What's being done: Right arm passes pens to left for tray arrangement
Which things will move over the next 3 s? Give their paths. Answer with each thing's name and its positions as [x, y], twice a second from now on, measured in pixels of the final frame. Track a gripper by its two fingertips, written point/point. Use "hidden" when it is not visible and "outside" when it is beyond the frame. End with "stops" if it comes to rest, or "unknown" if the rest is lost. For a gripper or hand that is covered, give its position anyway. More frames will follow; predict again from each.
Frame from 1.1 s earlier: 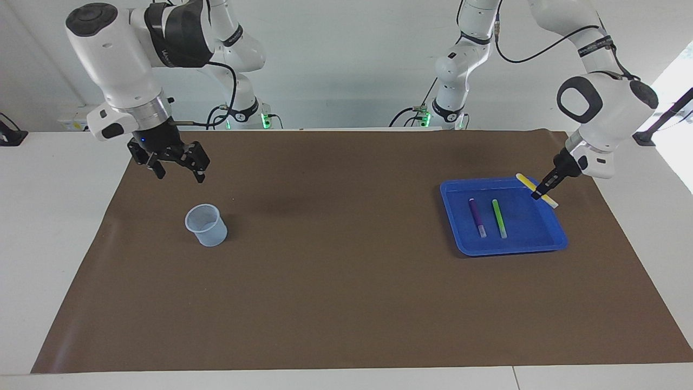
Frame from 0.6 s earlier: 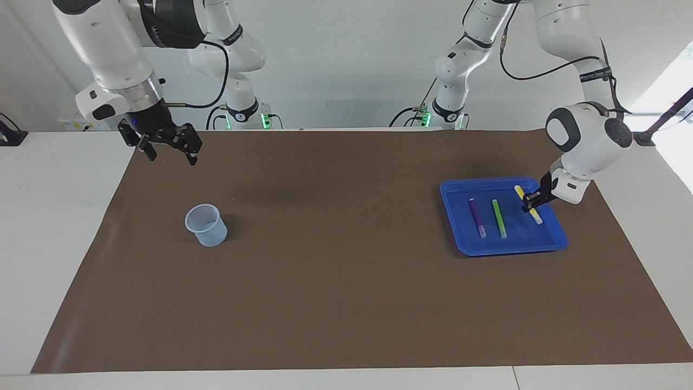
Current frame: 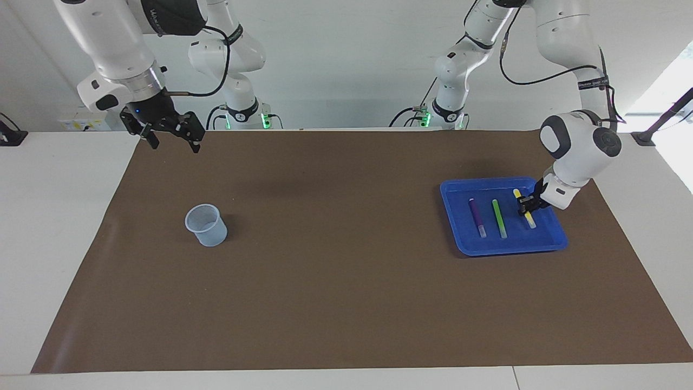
robot's left gripper: [524, 214]/[528, 213] [516, 213]/[538, 210] [518, 213]/[543, 209] [527, 206]/[555, 202] [520, 190]/[551, 186] [520, 149]/[553, 144] [510, 148]/[543, 143]

